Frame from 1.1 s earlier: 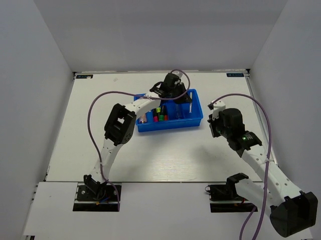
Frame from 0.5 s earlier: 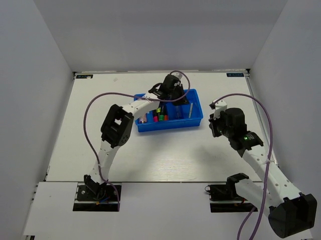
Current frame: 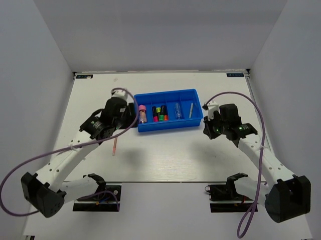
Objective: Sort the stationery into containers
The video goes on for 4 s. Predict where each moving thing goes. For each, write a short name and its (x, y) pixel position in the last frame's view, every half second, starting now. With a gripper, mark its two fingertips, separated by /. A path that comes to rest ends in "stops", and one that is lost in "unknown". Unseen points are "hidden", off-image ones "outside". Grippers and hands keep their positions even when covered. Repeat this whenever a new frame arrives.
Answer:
pink pen: (115, 146) (115, 146) (116, 146) (116, 144) (129, 133) (175, 106) (191, 105) (193, 107) (193, 107)
robot's left gripper: (127, 122)/(138, 121) (112, 143)/(117, 143) (114, 144)/(119, 144) (115, 144)/(117, 144) (130, 130)/(130, 130) (184, 99)/(184, 99) (190, 101)/(192, 100) (184, 107)/(195, 102) unknown
robot's right gripper: (204, 132)/(204, 132) (203, 133)/(203, 133) (203, 133)/(203, 133) (204, 132)/(204, 132) (204, 132)/(204, 132) (206, 130)/(210, 129) (210, 129)/(213, 128) (207, 130)/(220, 126) unknown

